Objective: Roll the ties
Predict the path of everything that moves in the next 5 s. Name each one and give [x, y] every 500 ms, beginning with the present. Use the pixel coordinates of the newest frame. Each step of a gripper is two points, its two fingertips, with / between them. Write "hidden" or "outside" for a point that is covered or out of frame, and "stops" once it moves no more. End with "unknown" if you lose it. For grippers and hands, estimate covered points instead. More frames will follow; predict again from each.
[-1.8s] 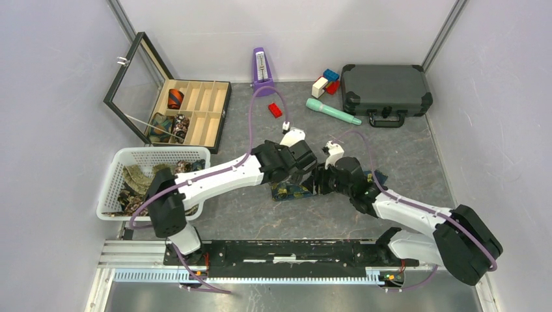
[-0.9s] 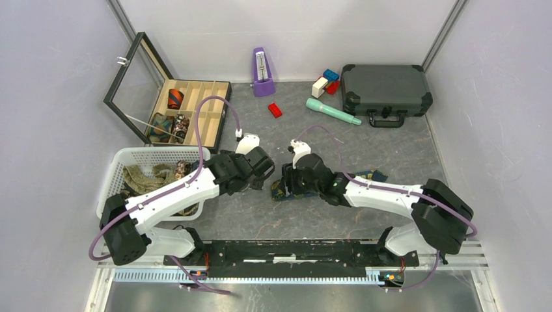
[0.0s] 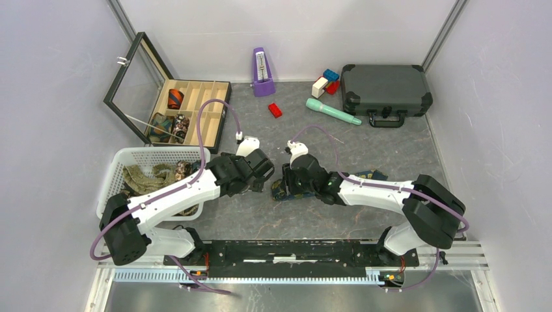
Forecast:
blue and yellow patterned tie: [324, 187] [325, 186] [327, 185] [327, 185] [326, 184] [322, 184] [319, 182] [315, 180] [313, 180] [303, 183] [295, 185]
robot's left gripper: [229, 178]/[254, 182] [240, 183]/[264, 186] [257, 192]/[279, 192] [272, 192]/[290, 188] [273, 192]/[287, 186] [275, 188]/[285, 182] [279, 183]/[287, 178] [280, 180]/[288, 175] [279, 178]/[285, 176] [264, 181]/[270, 180] [245, 184]/[252, 182]
robot's right gripper: [282, 185]/[287, 183] [289, 187]/[294, 185] [293, 185]/[297, 184] [293, 185]/[296, 184] [293, 183]/[296, 182] [291, 182]/[293, 181] [290, 179]/[293, 178] [290, 176]/[292, 175] [288, 176]/[292, 175] [286, 180]/[295, 176] [291, 182]/[299, 179]

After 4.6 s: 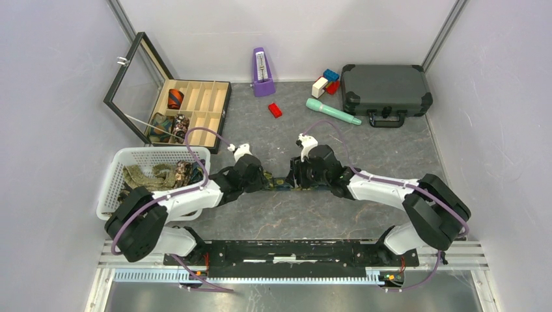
robot's left gripper: [260, 182]/[266, 180] [242, 184]/[250, 183] [241, 182]/[248, 182] [245, 181]/[252, 182] [250, 182]/[256, 185] [250, 183]/[258, 187] [250, 185]/[261, 190] [253, 185]/[266, 191] [255, 185]/[267, 191] [260, 185]/[271, 191] [263, 185]/[272, 189]
robot's right gripper: [286, 179]/[295, 176] [291, 183]/[300, 179] [299, 182]/[307, 179] [305, 178]/[313, 176] [308, 178]/[316, 175] [309, 178]/[317, 175] [309, 178]/[317, 175] [308, 181]/[315, 179] [307, 186]/[313, 184] [306, 185]/[312, 183] [305, 181]/[312, 179]

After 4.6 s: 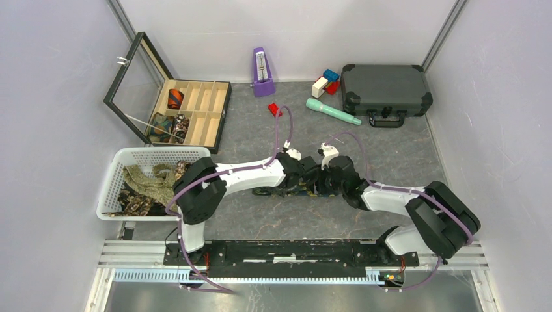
robot's left gripper: [261, 185]/[272, 189] [262, 185]/[272, 189] [261, 183]/[275, 189] [255, 180]/[277, 191] [228, 176]/[252, 179] [230, 182]/[252, 182] [236, 184]/[256, 184] [243, 185]/[262, 185] [248, 184]/[265, 183] [251, 183]/[265, 182] [254, 181]/[267, 181]
robot's right gripper: [307, 185]/[312, 183] [304, 180]/[312, 178] [297, 178]/[305, 175] [292, 173]/[300, 171] [277, 176]/[286, 173] [268, 180]/[274, 178] [267, 181]/[272, 180] [269, 182]/[273, 181] stops

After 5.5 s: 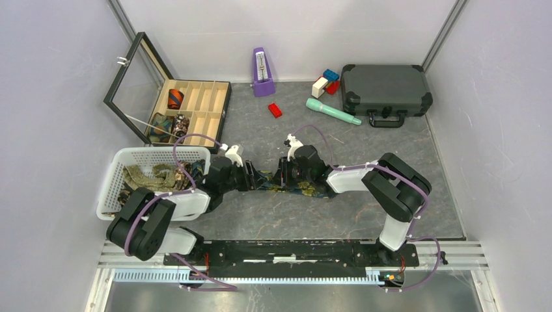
robot's left gripper: [258, 179]/[267, 179] [260, 179]/[267, 179] [256, 179]/[262, 179] [256, 180]/[263, 180] [254, 179]/[262, 180] [250, 178]/[258, 179] [247, 178]/[254, 181] [250, 179]/[256, 183] [251, 180]/[260, 186] [252, 182]/[264, 189] [254, 183]/[268, 191]
robot's right gripper: [272, 181]/[275, 180] [272, 180]/[275, 180] [275, 182]/[282, 180] [283, 181]/[290, 179] [297, 179]/[304, 178] [304, 177]/[311, 176] [310, 178]/[318, 177] [314, 176]/[322, 175] [316, 175]/[324, 174] [316, 175]/[324, 175] [313, 178]/[320, 177]

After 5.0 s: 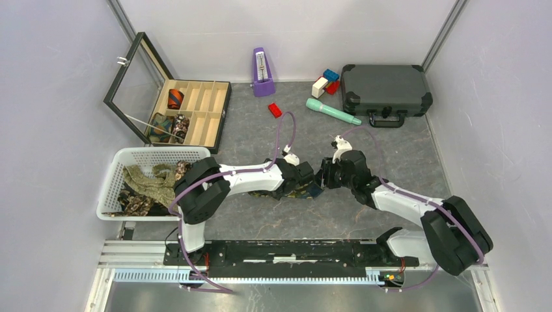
robot's left gripper: [254, 183]/[268, 191] [256, 182]/[271, 191] [256, 182]/[274, 192] [258, 181]/[278, 191] [257, 179]/[277, 189] [255, 171]/[278, 180] [225, 174]/[250, 178] [218, 180]/[242, 181] [219, 179]/[243, 180] [224, 179]/[248, 181] [236, 183]/[259, 184]
robot's right gripper: [313, 178]/[320, 177] [310, 185]/[316, 185] [309, 185]/[315, 184] [310, 185]/[315, 184] [310, 183]/[316, 182] [298, 176]/[308, 173] [267, 177]/[279, 172] [260, 177]/[269, 174] [261, 179]/[268, 177] [267, 183]/[272, 181] [269, 184]/[274, 182]

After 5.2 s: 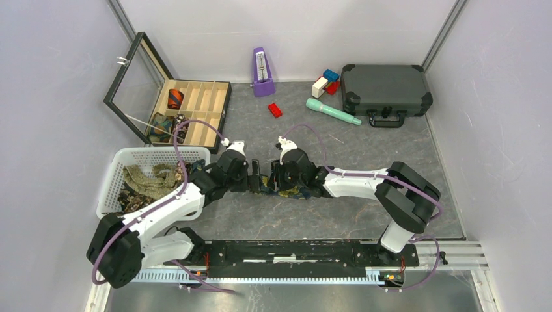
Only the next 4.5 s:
robot's left gripper: [239, 182]/[261, 182] [242, 184]/[260, 182] [249, 181]/[263, 180] [255, 181]/[264, 180] [256, 180]/[264, 180] [256, 179]/[264, 180] [250, 179]/[259, 180] [251, 175]/[260, 177] [245, 174]/[253, 177] [246, 174]/[252, 178]
robot's right gripper: [269, 183]/[274, 182] [270, 182]/[275, 181] [270, 182]/[275, 180] [270, 183]/[275, 181] [269, 180]/[275, 179] [268, 182]/[273, 180] [276, 181]/[281, 180] [293, 176]/[298, 175] [304, 176]/[310, 176] [307, 176]/[312, 175]

